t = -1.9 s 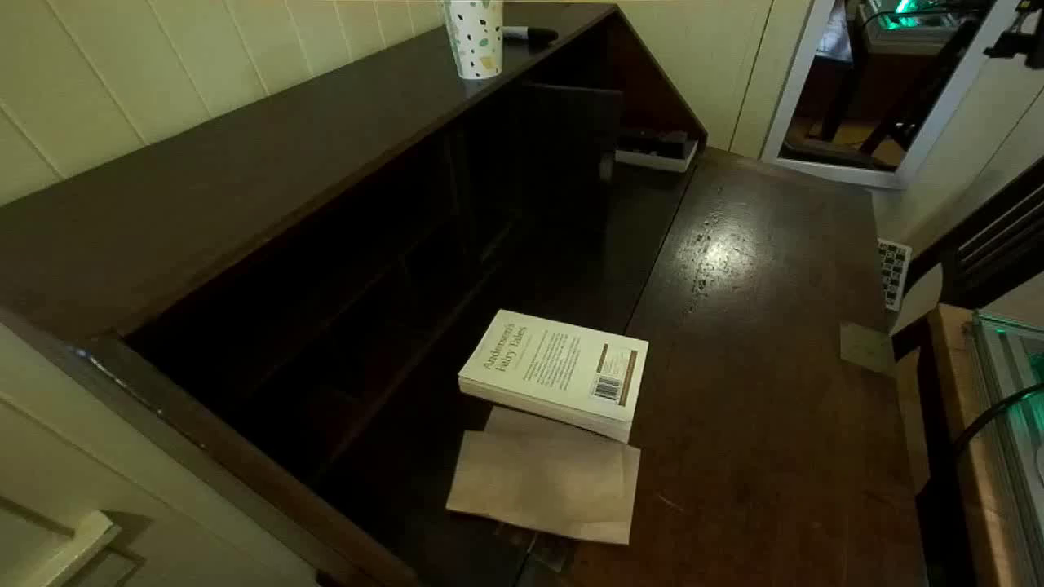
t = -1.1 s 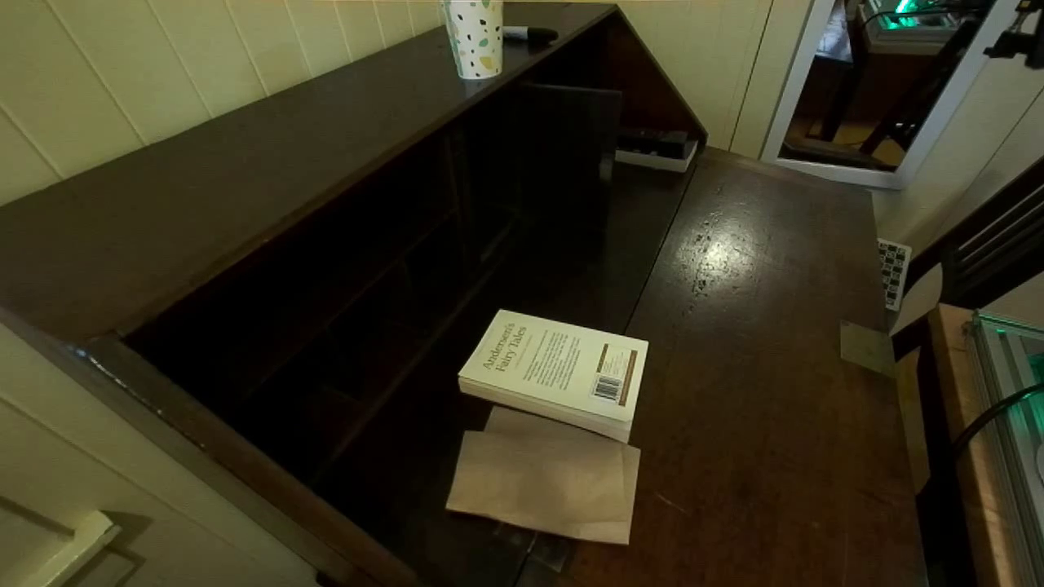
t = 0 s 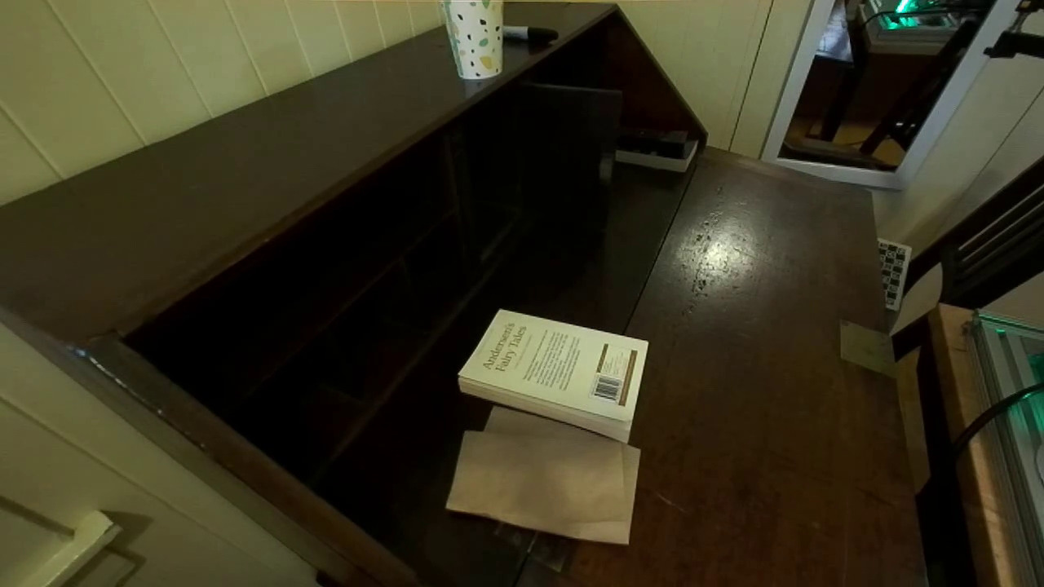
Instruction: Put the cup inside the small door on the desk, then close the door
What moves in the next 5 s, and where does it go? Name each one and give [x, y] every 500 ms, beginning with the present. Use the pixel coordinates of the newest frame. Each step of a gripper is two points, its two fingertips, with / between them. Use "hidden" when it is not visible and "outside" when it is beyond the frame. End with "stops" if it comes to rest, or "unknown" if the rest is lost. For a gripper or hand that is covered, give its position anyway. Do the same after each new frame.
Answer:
white patterned paper cup: [473, 23] [473, 23] [473, 23] [473, 23] [473, 23] [473, 23] [473, 23] [473, 23] [473, 23] [474, 19] [496, 14]

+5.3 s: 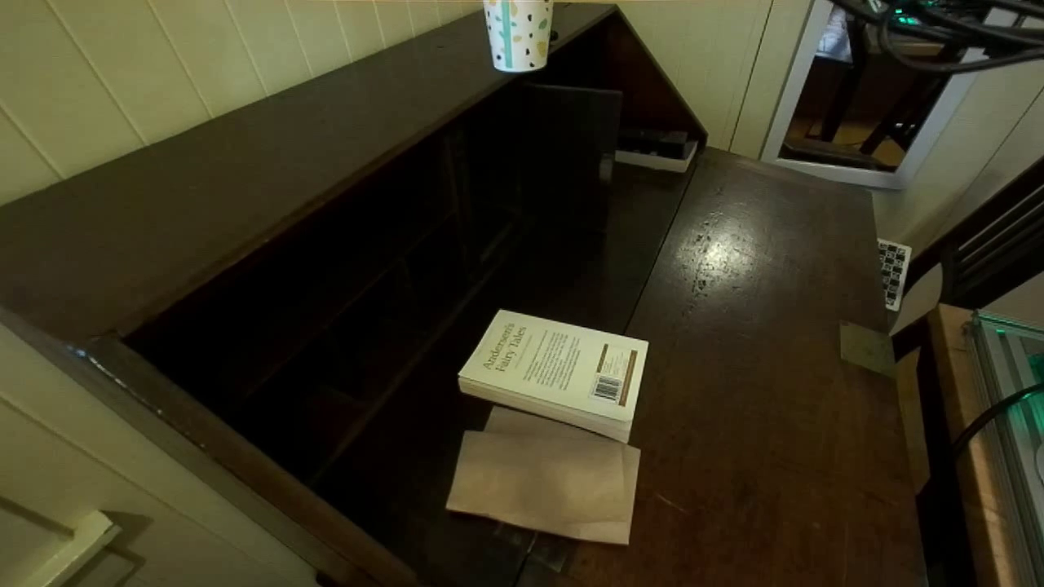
white patterned paper cup: [517, 10] [555, 88] [545, 133] [531, 176] [514, 190] [505, 194] [500, 198] [492, 200] [483, 201] stops
black robot gripper: outside [574, 42]/[582, 46] [561, 92]/[569, 94] [546, 144]/[554, 146] [530, 162]/[538, 164] [521, 168]/[529, 170] [516, 173]/[523, 174] [507, 176]/[514, 178] [496, 178]/[504, 180] [491, 179]/[499, 181] [480, 178]/[511, 184]

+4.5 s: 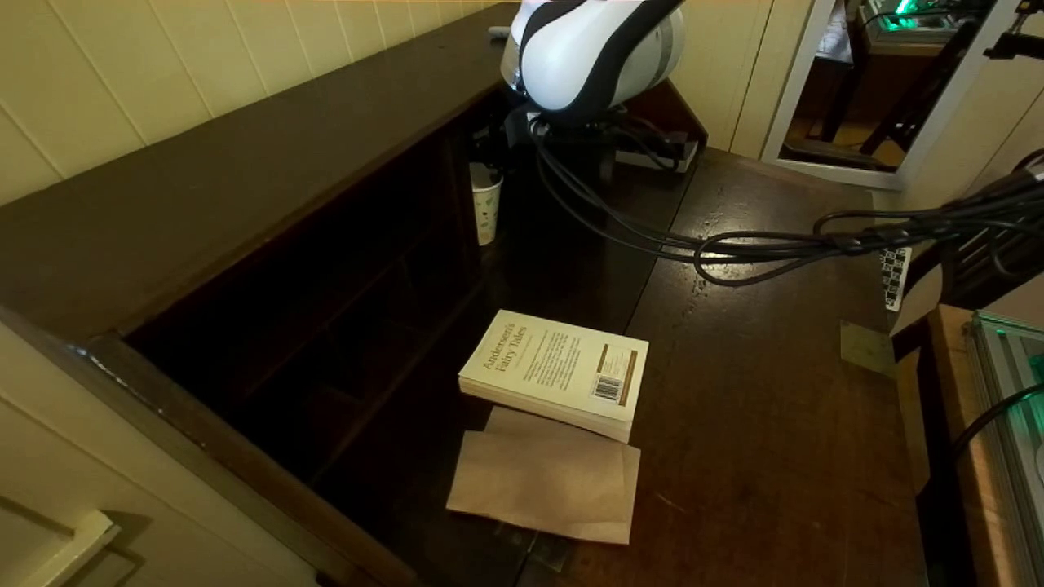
black robot gripper: [491, 179]/[499, 181] [479, 178]/[511, 184] [472, 171]/[517, 179] [471, 166]/[520, 175] [480, 150]/[531, 160] [496, 127]/[552, 138] [514, 110]/[577, 121] [532, 93]/[603, 105] [562, 71]/[628, 81] [589, 62]/[637, 61] [587, 77]/[623, 65]

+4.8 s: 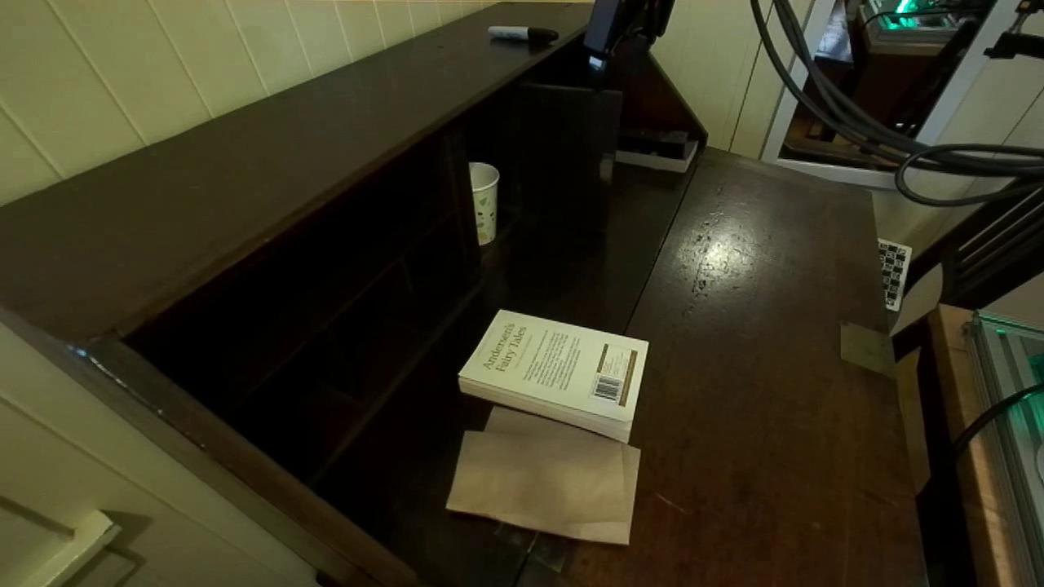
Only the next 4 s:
small dark wooden door: [568, 157] [560, 161] [552, 165] [543, 170] [523, 173] [507, 171] stops
black robot gripper: [595, 69]/[631, 57] [575, 89]/[610, 77] [554, 110]/[589, 96] [533, 129]/[567, 114] [499, 130]/[537, 115] [475, 125]/[519, 109] [466, 118]/[512, 104] [502, 84]/[547, 75] [537, 51]/[582, 46]

